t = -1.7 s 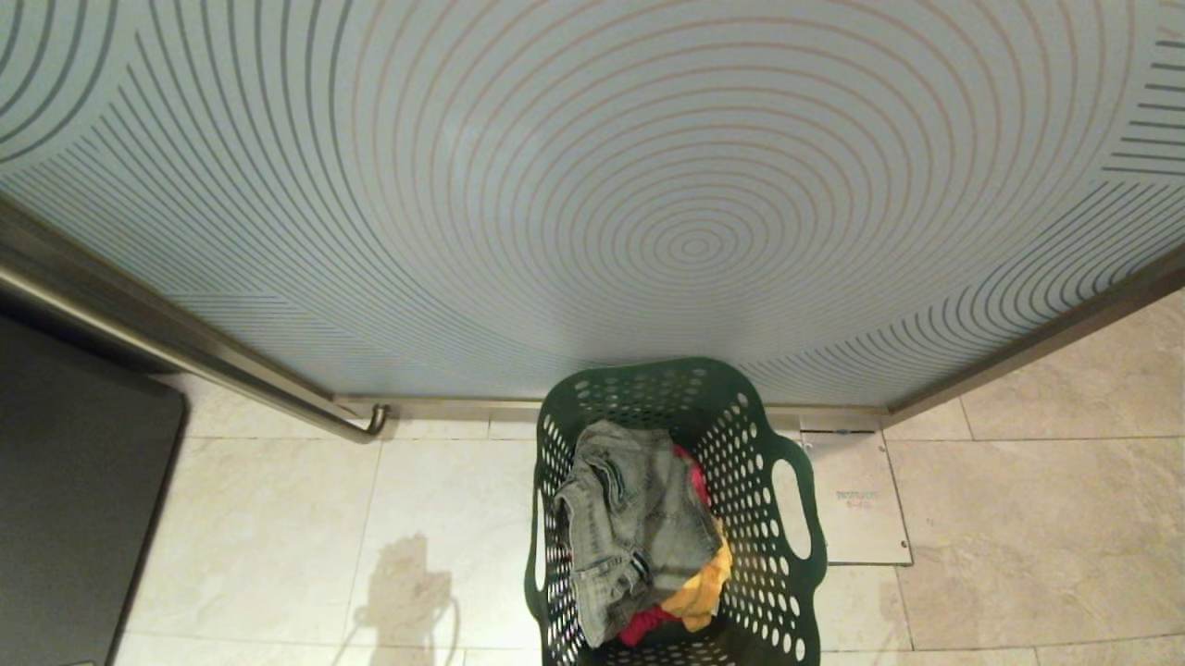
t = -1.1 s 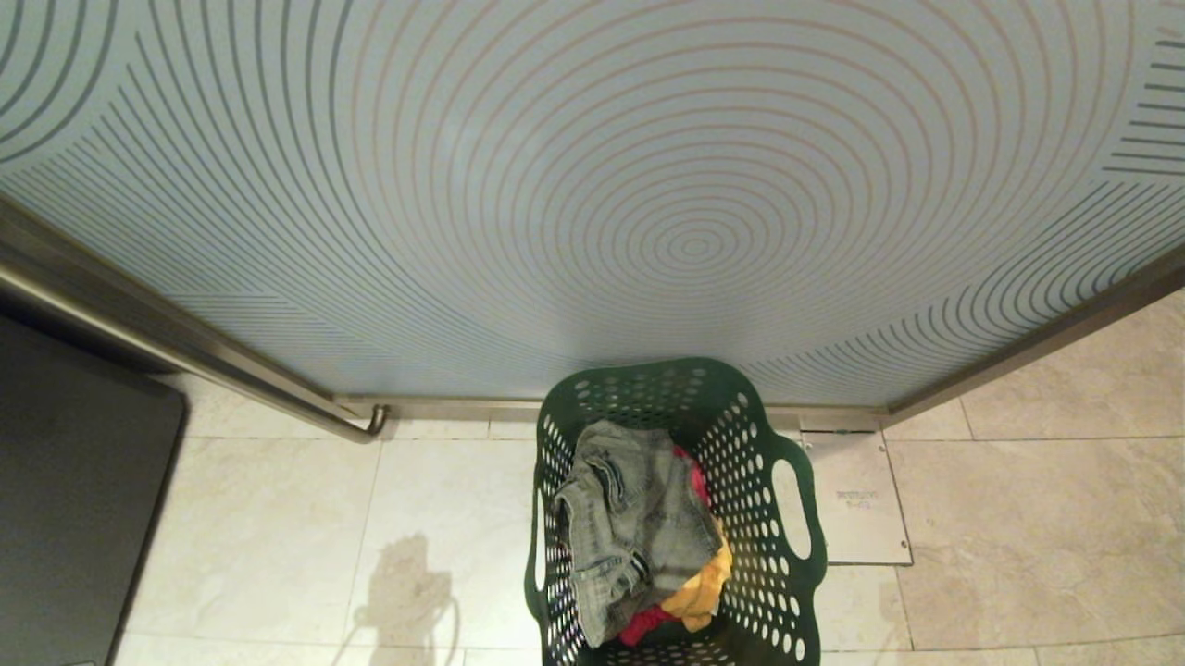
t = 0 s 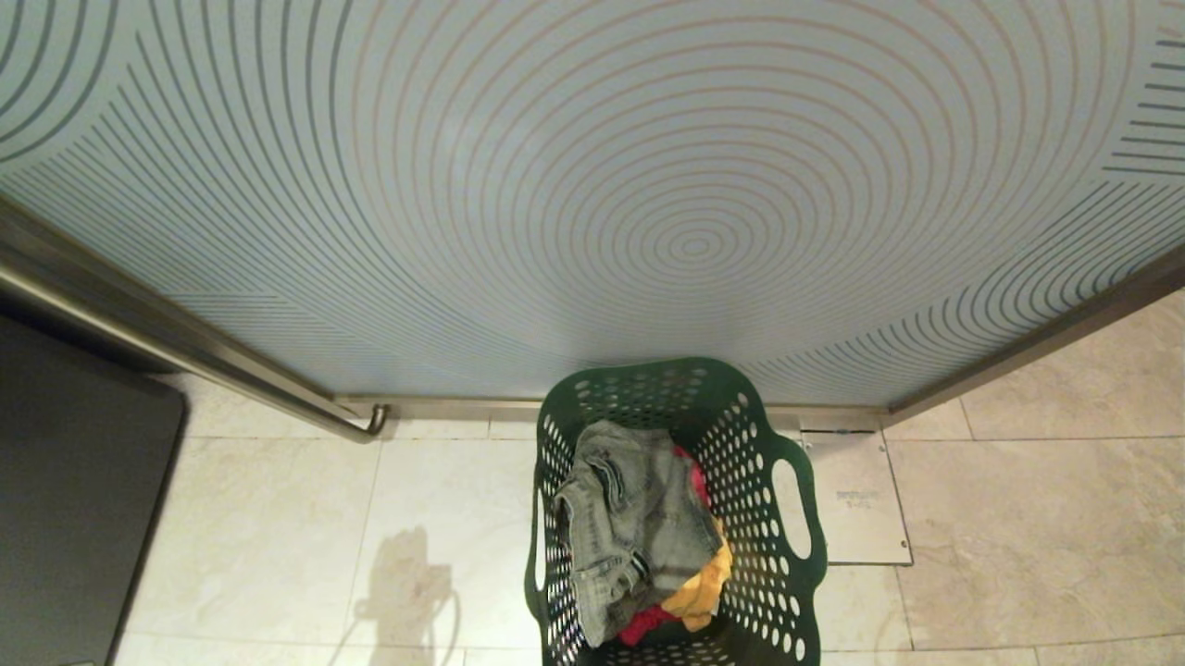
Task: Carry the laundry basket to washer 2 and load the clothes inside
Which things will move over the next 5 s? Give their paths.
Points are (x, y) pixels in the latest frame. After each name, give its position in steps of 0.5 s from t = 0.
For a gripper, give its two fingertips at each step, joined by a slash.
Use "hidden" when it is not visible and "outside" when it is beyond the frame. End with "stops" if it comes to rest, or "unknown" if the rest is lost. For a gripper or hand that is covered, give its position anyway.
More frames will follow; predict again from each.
robot's left gripper: outside (203, 608)/(206, 609) (395, 623)/(431, 628) (426, 623)/(501, 626) (435, 592)/(519, 590) (448, 575)/(532, 572) (469, 562)/(551, 558) (486, 563)/(565, 559) (503, 573)/(579, 569) (515, 577)/(590, 570) (528, 568)/(602, 561)
robot's right gripper: outside (1170, 511)/(1173, 512) (935, 500)/(964, 520) (864, 481)/(909, 517) (830, 462)/(880, 504) (807, 473)/(859, 508) (786, 450)/(837, 479) (763, 442)/(810, 472) (735, 438)/(781, 469) (711, 427)/(756, 459) (693, 424)/(738, 459)

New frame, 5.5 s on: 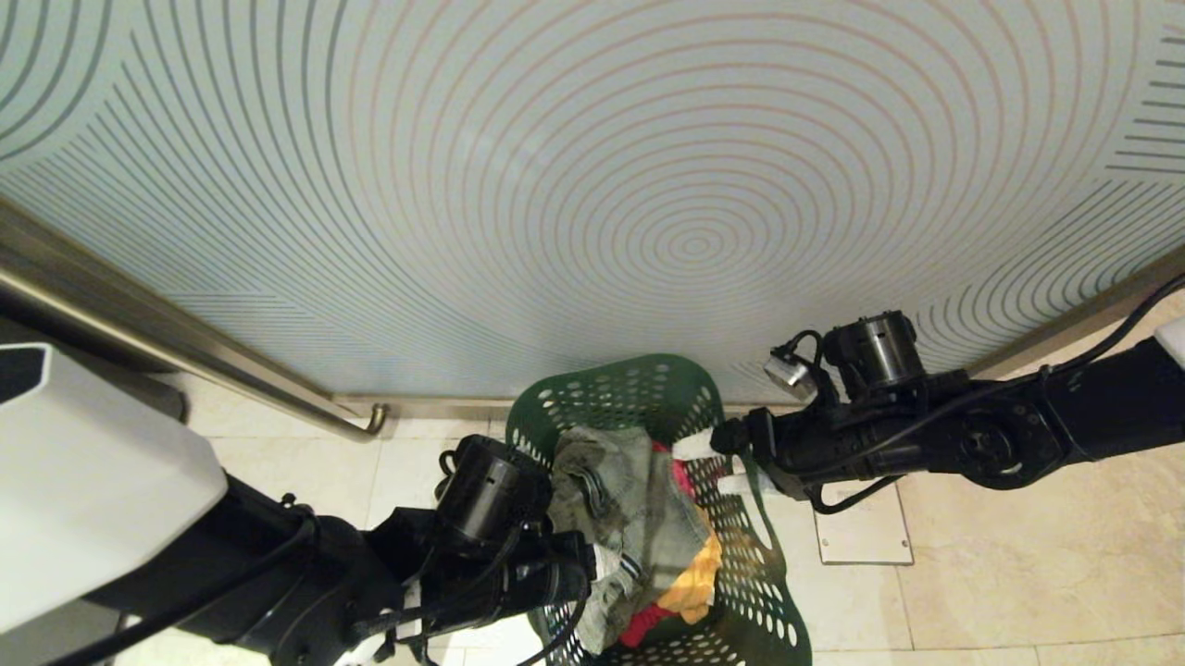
green laundry basket with clothes: (650, 524) (652, 524) (652, 524) (652, 524) (657, 527) (666, 531) (672, 525) (678, 521) (681, 519) (676, 527) (665, 538)
robot's left gripper: (542, 577)/(616, 566) (558, 581)/(630, 566) (570, 580)/(639, 567) (572, 584)/(633, 572) (597, 581)/(609, 579) (613, 568)/(625, 565) (627, 567)/(640, 565) (630, 569)/(643, 567) (638, 575)/(651, 573) (641, 588)/(654, 587) (638, 603)/(653, 602)
robot's right gripper: (672, 448)/(720, 482) (670, 463)/(717, 493) (665, 460)/(710, 489) (680, 471)/(700, 484) (690, 478)/(696, 482) (699, 465)/(704, 468) (709, 453)/(713, 457) (708, 451)/(713, 454) (710, 444)/(715, 447) (703, 453)/(709, 456) (691, 469)/(696, 472)

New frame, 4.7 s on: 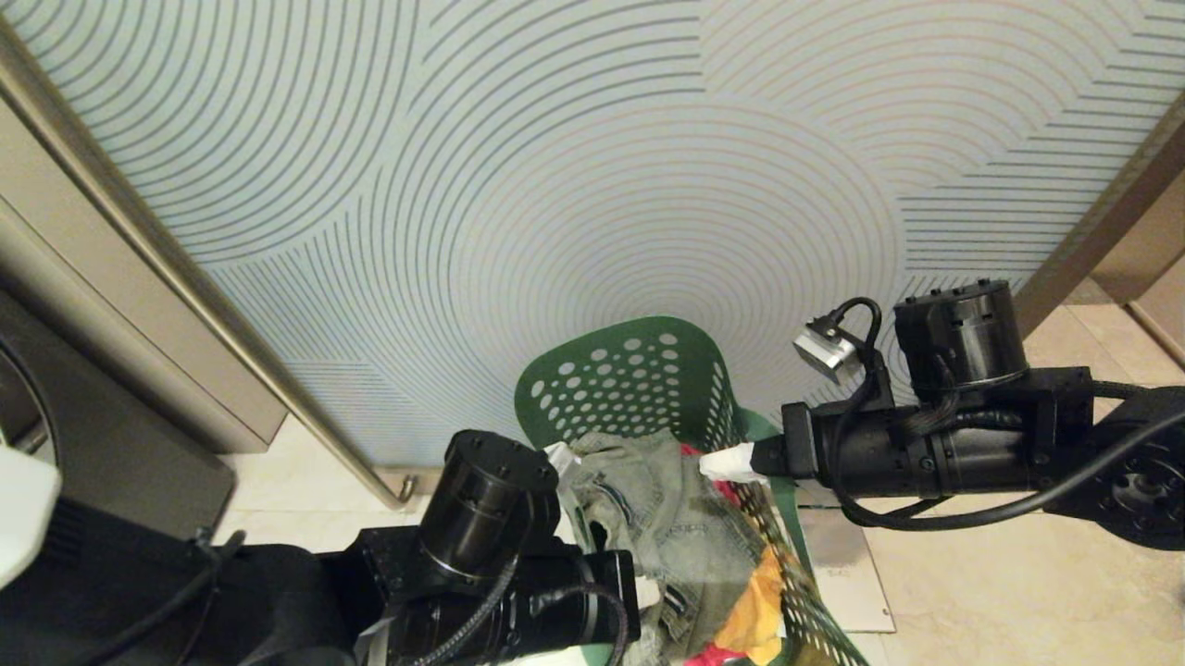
green laundry basket with clothes: (672, 531) (660, 543) (674, 537) (675, 543) (685, 549) (684, 545) (681, 546) (674, 542) (679, 542) (690, 540) (738, 540)
robot's left gripper: (644, 595)/(658, 594) (638, 606)/(652, 606) (662, 619)/(678, 620) (665, 622)/(678, 623) (665, 623)/(676, 624) (665, 624)/(676, 625) (665, 623)/(676, 624) (663, 621)/(675, 622) (666, 613)/(677, 614) (671, 611)/(682, 612) (706, 574)/(716, 575)
robot's right gripper: (699, 459)/(705, 461) (691, 476)/(696, 478) (711, 453)/(716, 456) (717, 462)/(722, 463) (721, 471)/(726, 472) (720, 465)/(725, 467) (720, 466)/(726, 468) (712, 463)/(718, 464) (715, 461)/(721, 463) (721, 453)/(726, 454) (753, 442)/(759, 444)

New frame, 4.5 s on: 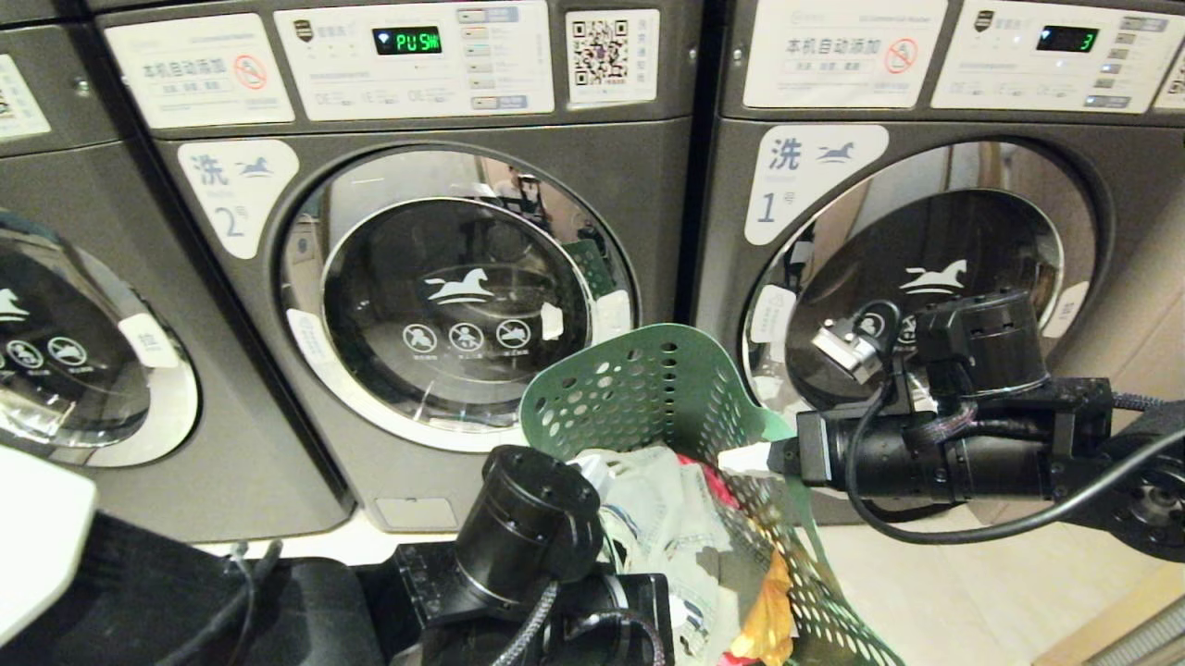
green laundry basket with clothes: (691, 540) (741, 540) (792, 540) (821, 548) (838, 553) (849, 553) (856, 550) (848, 543) (841, 538) stops
robot's left gripper: (672, 610)/(683, 610) (708, 572)/(719, 572) (742, 548)/(752, 549) (776, 559)/(786, 560) (793, 579)/(804, 581) (810, 585)/(820, 586) (824, 585)/(834, 586) (826, 582)/(836, 583) (823, 585)/(833, 586) (809, 587)/(818, 589) (766, 581)/(822, 594)
robot's right gripper: (721, 451)/(727, 453) (758, 440)/(763, 442) (825, 428)/(830, 431) (856, 432)/(861, 435) (873, 441)/(878, 444) (881, 457)/(887, 461) stops

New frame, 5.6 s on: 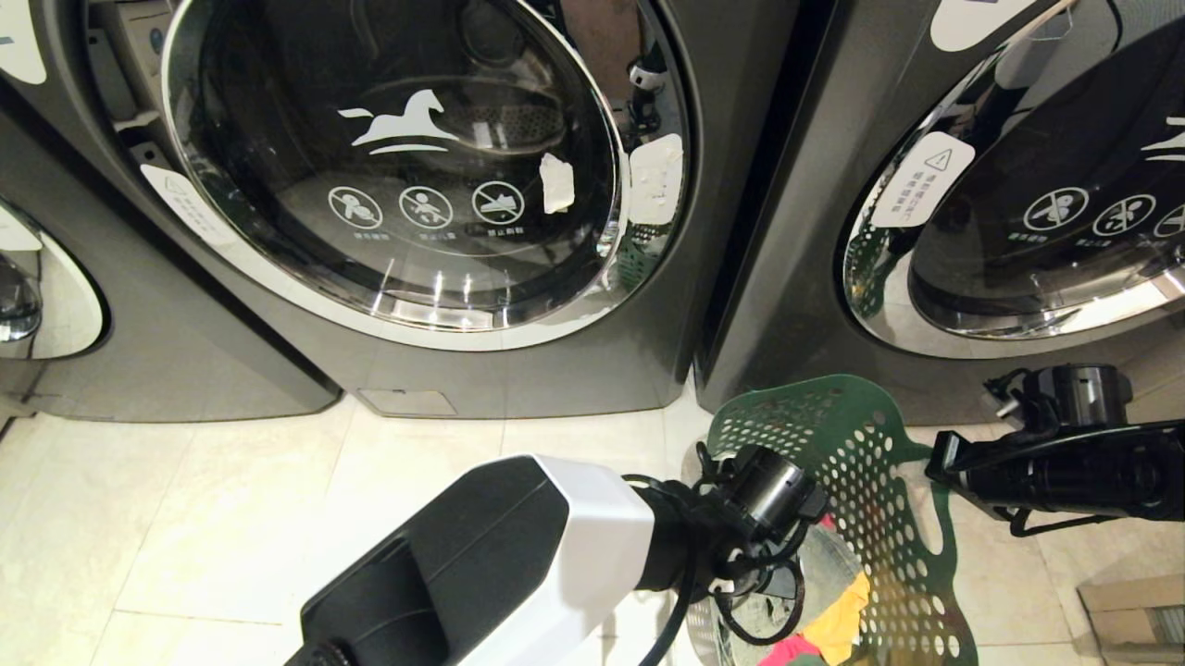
green laundry basket with clothes: (829, 542) (814, 542) (811, 535) (826, 530) (840, 525) (854, 520) stops
robot's left gripper: (715, 557)/(790, 572) (691, 526)/(763, 533) (729, 513)/(807, 513) (729, 513)/(807, 512) (715, 513)/(791, 513) (712, 512)/(788, 511) (710, 509)/(786, 507) (702, 507)/(781, 504) (683, 471)/(748, 466) (607, 418)/(610, 418) (250, 408)/(254, 406)
robot's right gripper: (901, 466)/(905, 470) (904, 472)/(909, 475) (904, 476)/(909, 479) (913, 476)/(918, 479) (941, 469)/(945, 472) (936, 456)/(941, 458) (924, 455)/(957, 473) (935, 480)/(990, 503) (961, 458)/(1017, 471) (1047, 460)/(1050, 460) (1093, 523)/(1096, 523)

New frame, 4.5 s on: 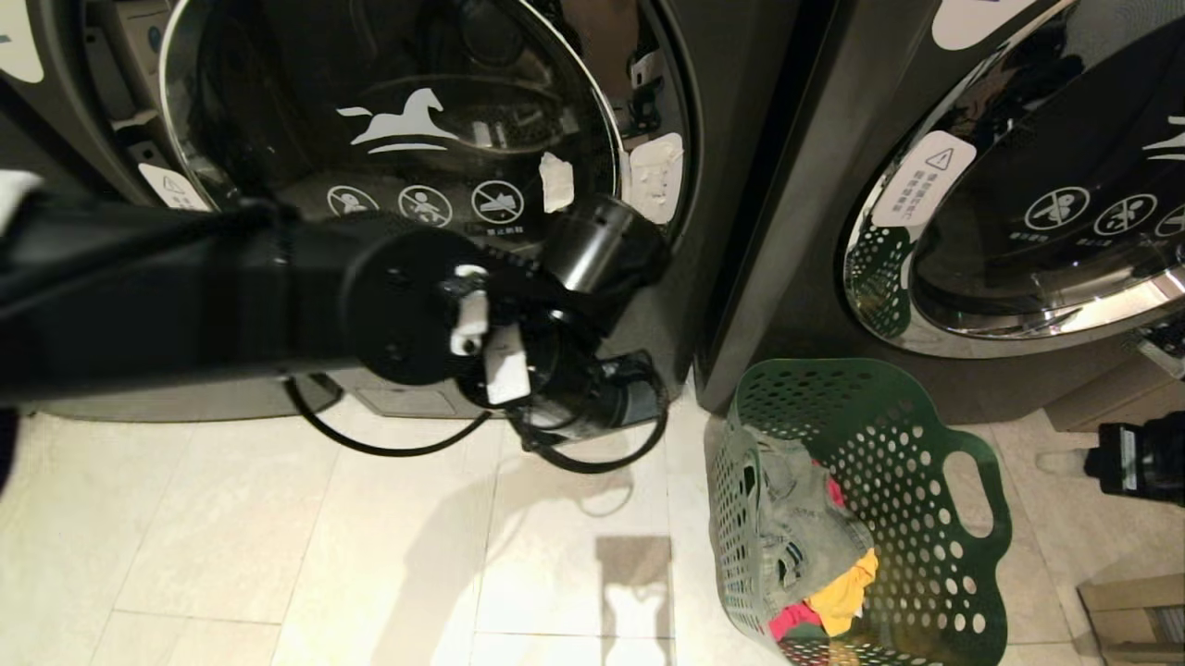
robot's left gripper: (621, 422)/(624, 421) (278, 398)/(281, 396) outside/(1, 652) outside outside outside outside outside stops
robot's right gripper: (1043, 457)/(1047, 458) (1090, 515)/(1093, 515) (1127, 653)/(1132, 652) outside outside outside outside outside stops

